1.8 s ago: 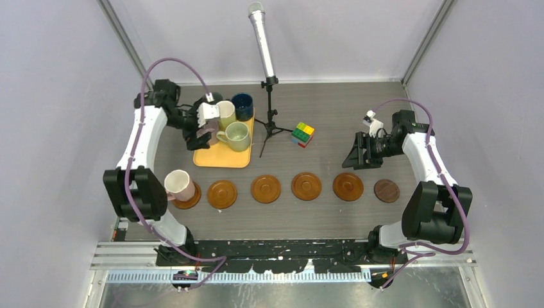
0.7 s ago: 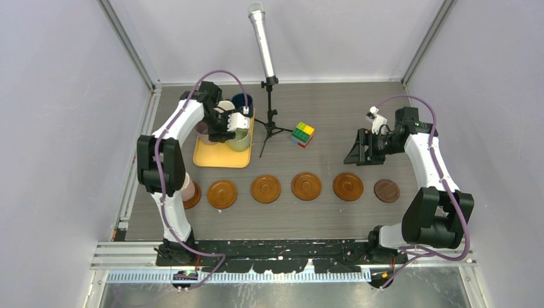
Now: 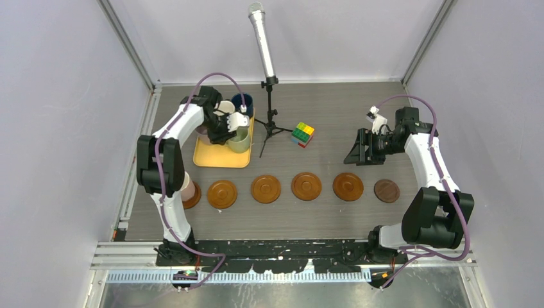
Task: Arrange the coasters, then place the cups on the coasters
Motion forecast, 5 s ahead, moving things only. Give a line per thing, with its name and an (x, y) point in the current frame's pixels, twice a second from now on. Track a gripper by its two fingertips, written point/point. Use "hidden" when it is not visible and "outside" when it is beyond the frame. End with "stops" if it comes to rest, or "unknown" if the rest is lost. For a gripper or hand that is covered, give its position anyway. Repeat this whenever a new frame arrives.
light green mug: (237, 138) (236, 141) (228, 151) (221, 165) (220, 179) (218, 184) stops
robot's left gripper: (224, 137)/(225, 144) (223, 141)/(224, 144) (215, 150)/(217, 152) (208, 167)/(209, 170) (206, 180)/(207, 183) (205, 185)/(206, 188) (204, 186)/(206, 190) (203, 189)/(205, 195) (200, 181)/(205, 196) (195, 125)/(203, 141) (191, 115)/(194, 128)

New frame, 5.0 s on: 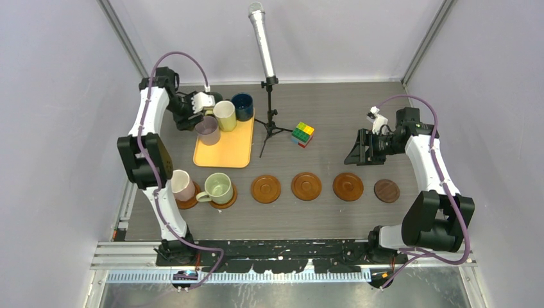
purple mug: (207, 130) (207, 130) (208, 132) (213, 139) (215, 140) (217, 141) (219, 144) (220, 145) (220, 144) (220, 122) (256, 150)
robot's left gripper: (192, 116)/(194, 129) (195, 117)/(194, 132) (196, 113)/(195, 130) (204, 129)/(202, 146) (202, 125)/(200, 143) (209, 123)/(206, 140) (207, 136)/(206, 147) (208, 142)/(209, 153) (207, 146)/(208, 149) (205, 131)/(208, 133) (245, 158)/(248, 161)

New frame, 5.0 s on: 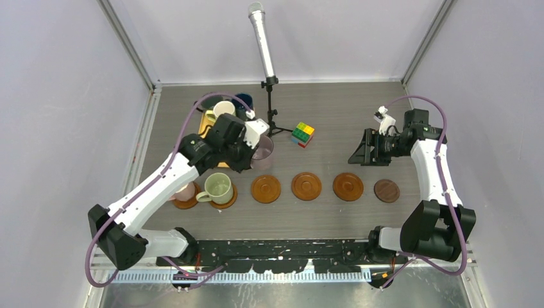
purple mug: (259, 152) (267, 178) (267, 181) stops
robot's left gripper: (246, 160)/(248, 163) (252, 183)/(255, 185) (253, 184)/(255, 187) (253, 186)/(255, 189) (253, 187)/(255, 190) (249, 183)/(256, 194) (238, 149)/(253, 171) (202, 118)/(213, 135) (199, 112)/(207, 128) (202, 110)/(209, 125) (208, 118)/(211, 128)

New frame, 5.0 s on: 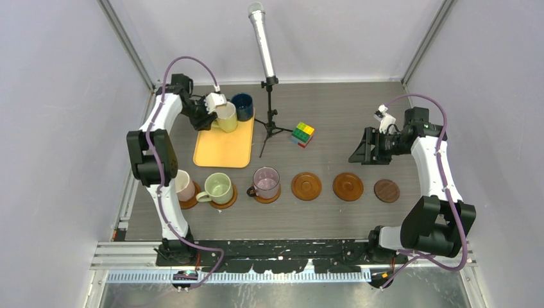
pale yellow mug: (224, 117) (225, 117) (223, 114) (222, 110) (231, 112) (286, 142) (308, 178) (314, 178) (311, 177) stops
robot's left gripper: (208, 120)/(211, 129) (211, 120)/(216, 129) (217, 124)/(219, 127) (212, 132)/(214, 134) (219, 120)/(222, 122) (274, 145)/(277, 149) (293, 181)/(295, 185) stops
robot's right gripper: (350, 160)/(361, 162) (349, 160)/(361, 162) (349, 160)/(361, 162) (353, 160)/(364, 163) (362, 154)/(373, 158) stops

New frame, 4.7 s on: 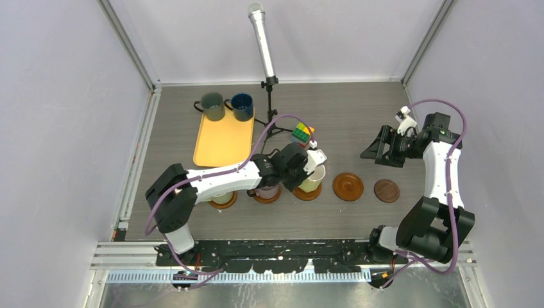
robot's left gripper: (298, 179)/(300, 182) (296, 180)/(299, 184) (296, 179)/(299, 183) (294, 181)/(296, 184) (294, 182)/(297, 187) (289, 178)/(298, 192) (266, 139)/(282, 159) (202, 109)/(219, 122) (187, 97)/(199, 109) (191, 102)/(200, 116) (193, 98)/(201, 113)

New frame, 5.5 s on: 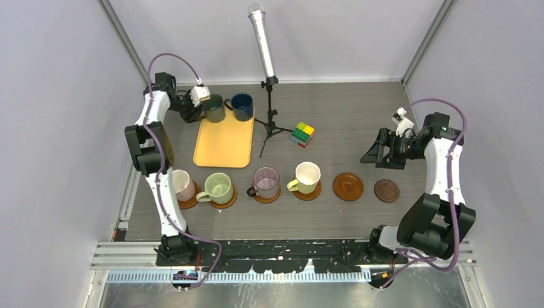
dark grey mug: (212, 108) (213, 109) (213, 113) (204, 105) (238, 109) (314, 139) (350, 163) (348, 175) (348, 180) stops
robot's left gripper: (200, 111)/(203, 119) (204, 112)/(208, 119) (205, 117)/(206, 119) (193, 114)/(195, 116) (221, 117)/(223, 119) (303, 140)/(306, 144) (338, 163)/(340, 166) (338, 184)/(341, 186) stops
robot's right gripper: (362, 160)/(375, 165) (362, 159)/(376, 163) (363, 157)/(377, 162) (363, 156)/(377, 161) (364, 151)/(379, 157) (373, 146)/(391, 156) (386, 143)/(404, 156) (385, 142)/(402, 155) (385, 142)/(401, 154) stops

